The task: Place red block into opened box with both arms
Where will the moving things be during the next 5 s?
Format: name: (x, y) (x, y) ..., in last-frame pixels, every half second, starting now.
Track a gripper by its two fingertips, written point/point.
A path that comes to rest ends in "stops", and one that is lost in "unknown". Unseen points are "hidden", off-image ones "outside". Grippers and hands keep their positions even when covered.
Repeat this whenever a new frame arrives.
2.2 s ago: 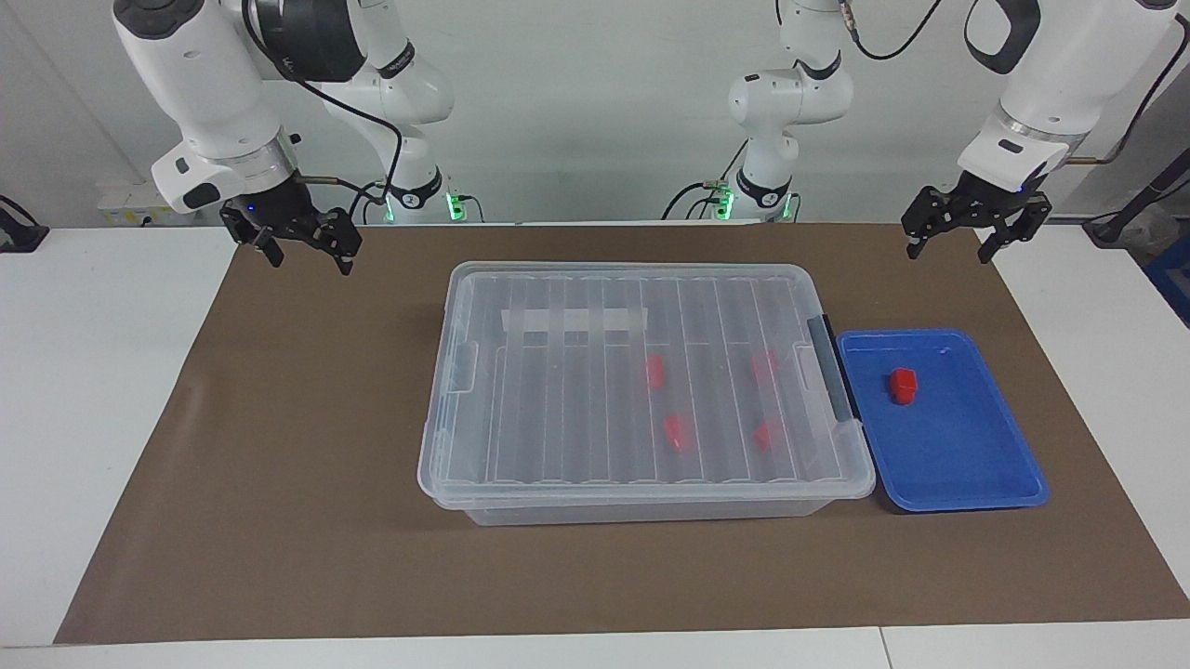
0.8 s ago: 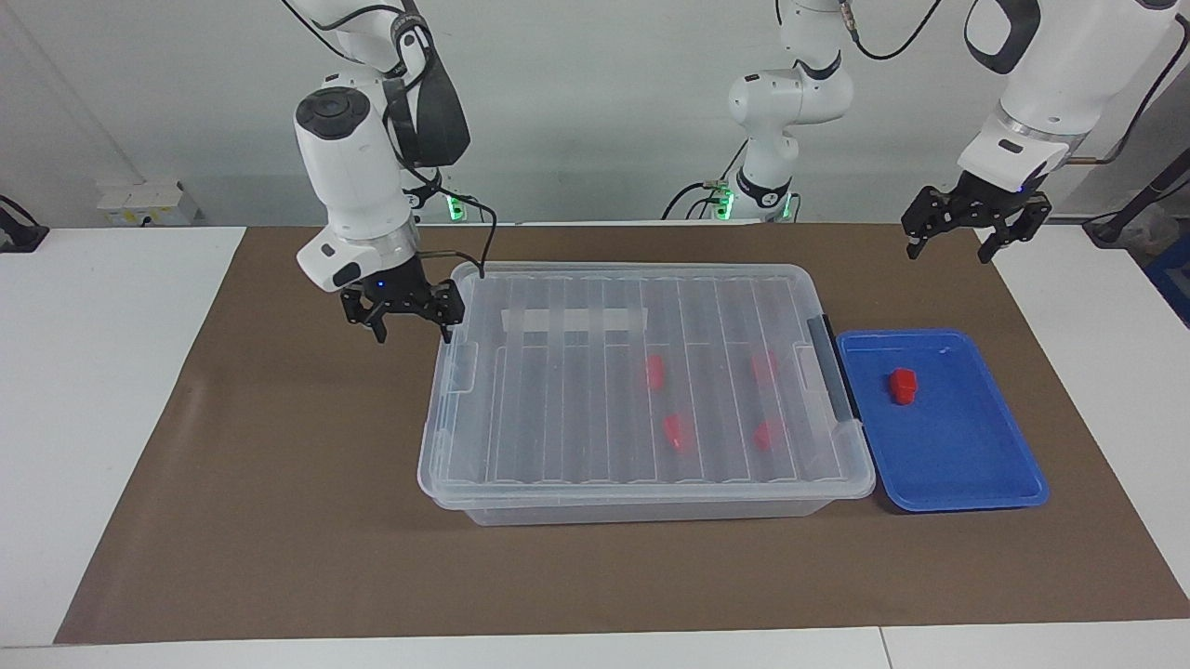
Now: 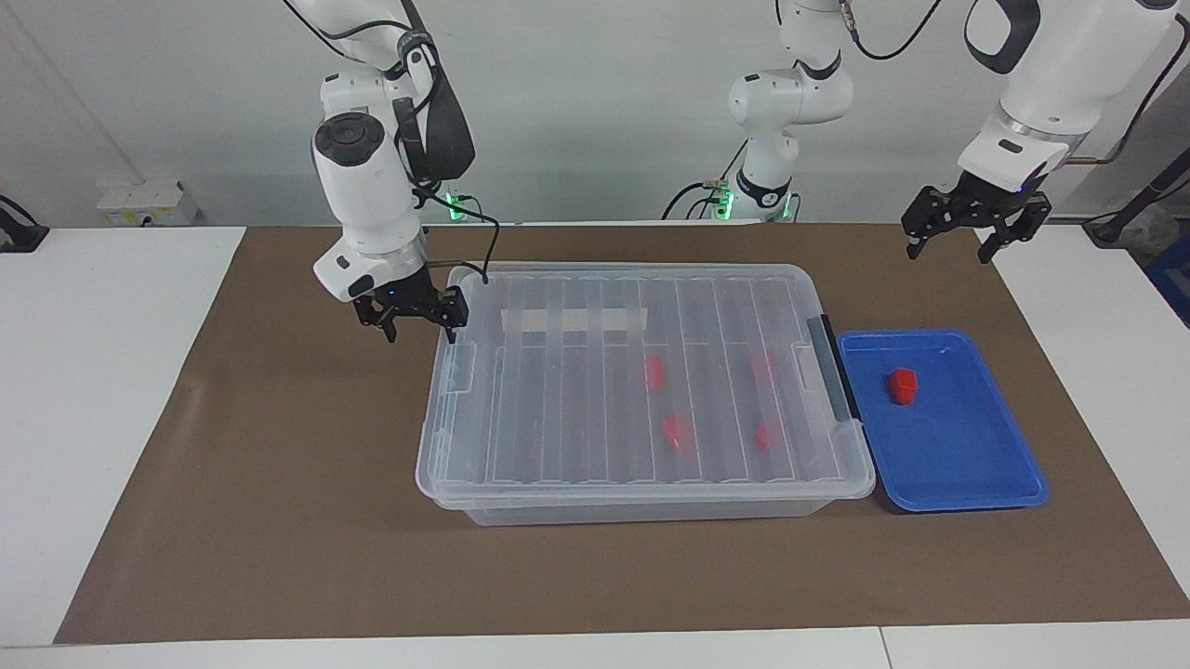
clear plastic box lid: (640, 383) (590, 383) (525, 383) (488, 383) (480, 383) stops
red block: (904, 385) (904, 385) (904, 385) (904, 385) (904, 385) (904, 385) (904, 385) (904, 385) (904, 385) (910, 379) (904, 341)
robot's left gripper: (916, 254)/(982, 257) (916, 254)/(982, 257) (916, 254)/(982, 257) (916, 254)/(982, 257) (911, 242)/(976, 244) (930, 336)/(989, 332) (918, 380)/(967, 375) (885, 385)/(931, 383) (886, 385)/(924, 385) (897, 379)/(915, 379) (921, 324)/(936, 320)
robot's right gripper: (394, 338)/(449, 339) (351, 341)/(407, 339) (286, 347)/(344, 337) (256, 348)/(315, 334) (249, 347)/(309, 333) (242, 346)/(303, 333) (238, 324)/(304, 317) (286, 290)/(352, 295) (283, 265)/(349, 275) (273, 263)/(338, 275) (271, 263)/(335, 275)

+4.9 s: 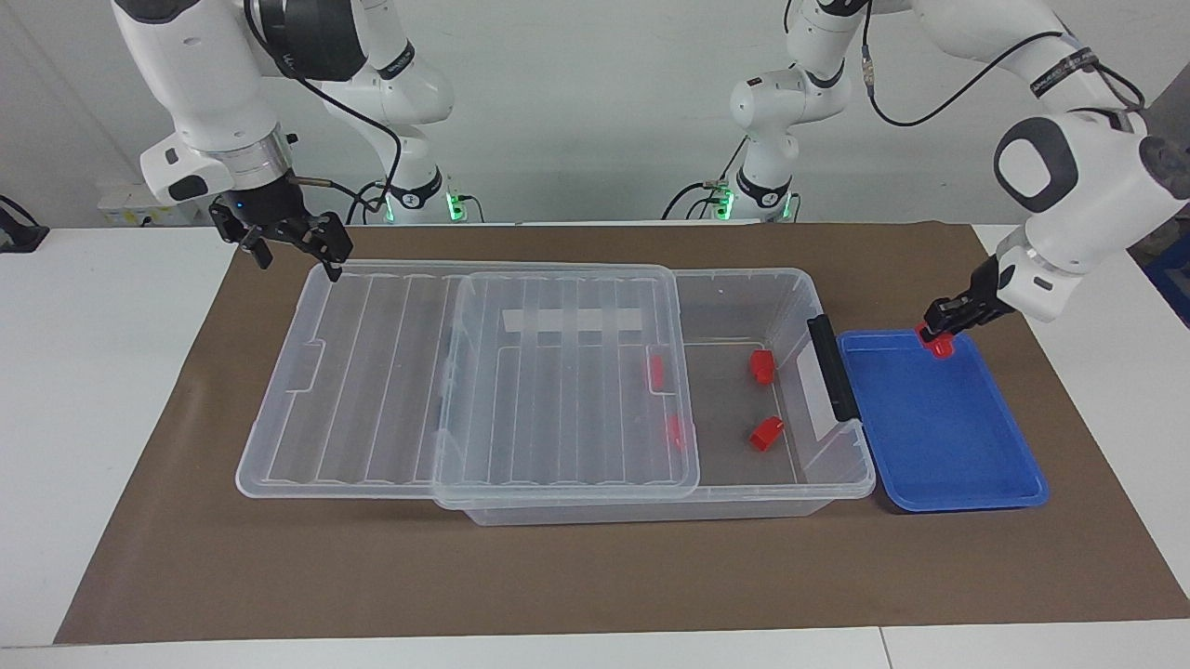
clear plastic box lid: (472, 383) (472, 383) (472, 383) (472, 383) (472, 383) (472, 383) (472, 383) (472, 383) (472, 383) (520, 383) (569, 383)
red block: (937, 342) (817, 339) (760, 372) (735, 397) (729, 405) stops
robot's left gripper: (927, 338)/(944, 336) (811, 340)/(822, 329) (744, 378)/(757, 368) (715, 403)/(730, 395) (717, 408)/(732, 400) (710, 411)/(745, 394) (744, 384)/(787, 360) (889, 315)/(947, 304) (939, 268)/(1000, 260) (927, 239)/(987, 231) (924, 253)/(983, 246)
robot's right gripper: (269, 263)/(333, 275) (266, 264)/(328, 275) (266, 264)/(329, 276) (268, 267)/(331, 278) (267, 301)/(325, 312) (252, 335)/(265, 338) (242, 344)/(242, 344) (250, 358)/(250, 358) (269, 364)/(269, 364) (319, 364)/(320, 364) (366, 360)/(367, 360)

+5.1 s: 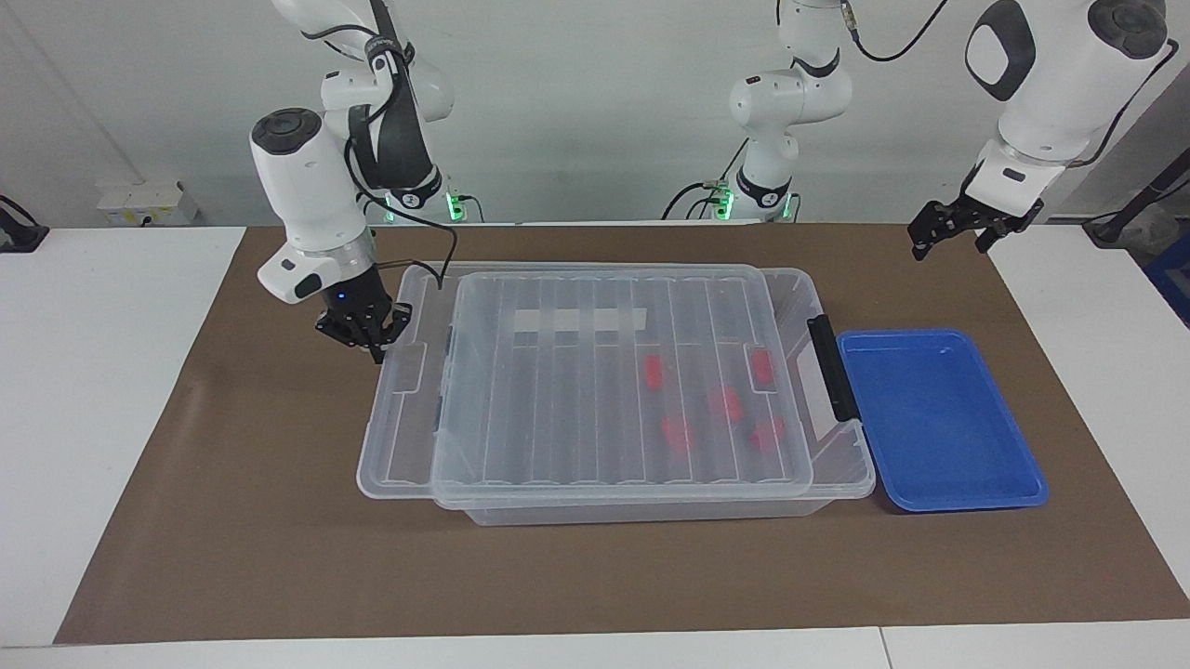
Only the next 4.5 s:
clear plastic box lid: (584, 383) (618, 383) (631, 383) stops
robot's left gripper: (921, 256)/(980, 249) (908, 258)/(968, 252) (855, 257)/(918, 258) (881, 259)/(943, 257) (881, 262)/(944, 260) (882, 262)/(945, 260) (882, 262)/(945, 260) (880, 263)/(942, 261) (868, 264)/(928, 265) (869, 264)/(929, 265)
robot's right gripper: (385, 358)/(386, 358) (415, 352)/(415, 352) (428, 349)/(428, 349) (417, 341)/(417, 341) (334, 318)/(356, 321) (279, 292)/(339, 301) (262, 267)/(326, 276) (272, 269)/(337, 277) (278, 270)/(343, 277) (282, 271)/(347, 278)

